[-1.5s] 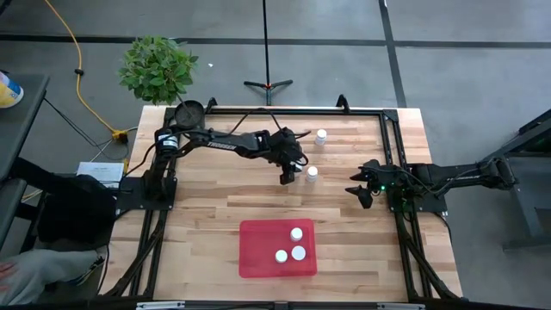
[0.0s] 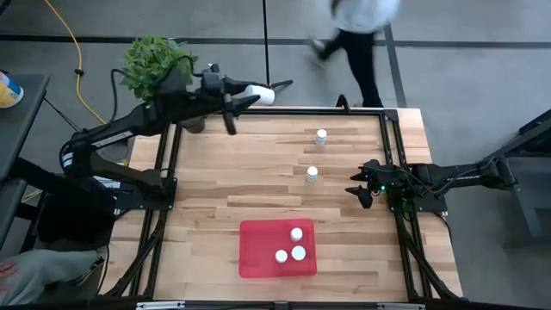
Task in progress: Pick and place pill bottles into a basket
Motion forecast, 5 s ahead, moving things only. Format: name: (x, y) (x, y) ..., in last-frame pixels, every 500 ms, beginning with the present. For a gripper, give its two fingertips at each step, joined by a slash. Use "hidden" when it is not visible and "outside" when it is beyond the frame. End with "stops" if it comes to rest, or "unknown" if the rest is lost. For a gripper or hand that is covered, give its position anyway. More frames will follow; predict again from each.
white pill bottle: (259, 95) (256, 141) (254, 188) (256, 222) (262, 230) hidden hidden (281, 235) stops
robot's left gripper: (256, 84)/(260, 96) (258, 127)/(257, 141) (258, 186)/(255, 200) (263, 215)/(261, 229) (273, 227)/(272, 239) (281, 223)/(282, 235) (281, 224)/(282, 236) (281, 223)/(284, 235) (283, 226)/(287, 237) stops

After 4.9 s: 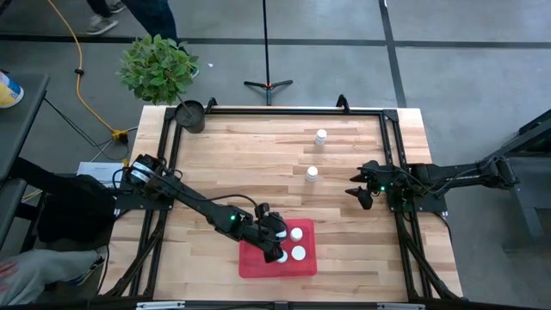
robot's left gripper: (283, 227)/(287, 239) (284, 226)/(288, 240) (291, 220)/(295, 235) (292, 163)/(298, 178) (287, 105)/(295, 118) (299, 71)/(307, 84) (306, 88)/(314, 103) (308, 104)/(317, 123) (313, 116)/(322, 133) (313, 108)/(325, 120) (321, 128)/(332, 141)

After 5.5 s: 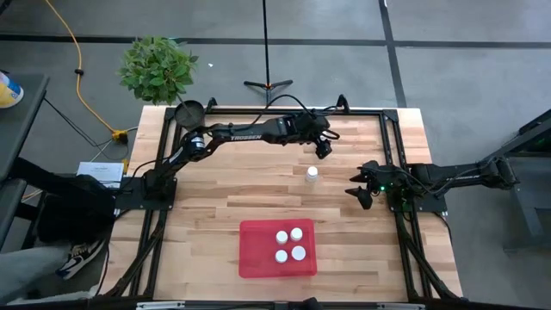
white pill bottle: hidden hidden hidden hidden hidden hidden hidden hidden hidden (310, 79) (279, 92)
robot's left gripper: (320, 126)/(331, 141) (318, 121)/(330, 134) (318, 125)/(330, 138) (316, 127)/(327, 140) (319, 127)/(330, 139) (321, 131)/(327, 138) (325, 127)/(331, 134) (334, 108)/(341, 116) (332, 85)/(339, 94) (310, 62)/(318, 72) (270, 57)/(279, 68)

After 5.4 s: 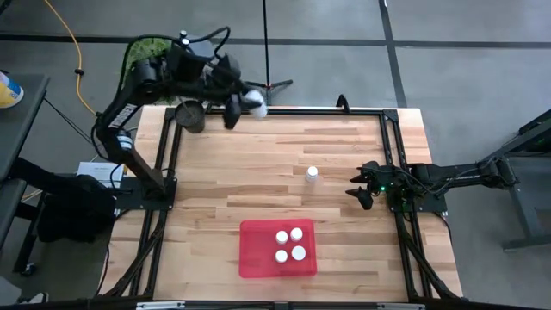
white pill bottle: (255, 103) (240, 133) (224, 157) (210, 166) (216, 198) (240, 229) (248, 236) (257, 244) (262, 247) (262, 248) (261, 254)
robot's left gripper: (258, 92)/(261, 103) (236, 125)/(238, 137) (233, 152)/(234, 166) (212, 152)/(215, 167) (222, 190)/(225, 204) (245, 220)/(248, 232) (258, 232)/(260, 243) (264, 238)/(266, 250) (264, 238)/(268, 248) (264, 240)/(268, 251) (263, 245)/(267, 256)

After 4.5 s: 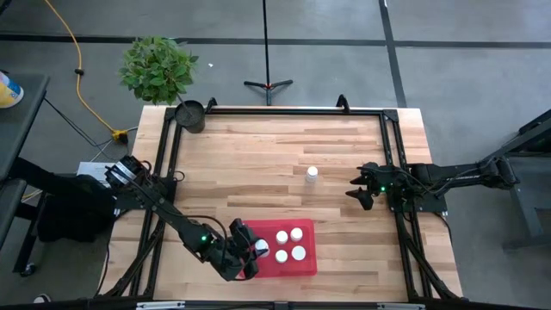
white pill bottle: (262, 248) (261, 254) (261, 258) stops
robot's left gripper: (264, 240)/(268, 251) (263, 245)/(267, 256) (264, 251)/(267, 262) (266, 251)/(269, 262) (266, 247)/(271, 269) (279, 234)/(283, 256) (277, 184)/(284, 212) (273, 136)/(283, 161) (278, 134)/(285, 154) (291, 141)/(296, 164) (302, 141)/(306, 163)

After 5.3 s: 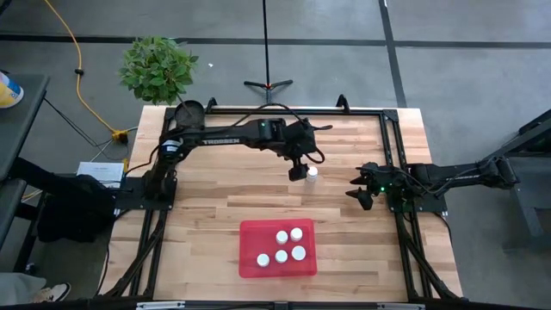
white pill bottle: (312, 174) (312, 174) (312, 174) (312, 174) (312, 174) (312, 174) (312, 173) (312, 172) (312, 172) (319, 152) (322, 125)
robot's left gripper: (304, 148)/(308, 169) (308, 156)/(311, 176) (313, 157)/(316, 177) (314, 161)/(317, 180) (313, 165)/(316, 184) (314, 163)/(317, 182) (314, 165)/(317, 183) (314, 169)/(317, 181) (315, 169)/(317, 179) (323, 151)/(325, 161) (330, 119)/(333, 130)

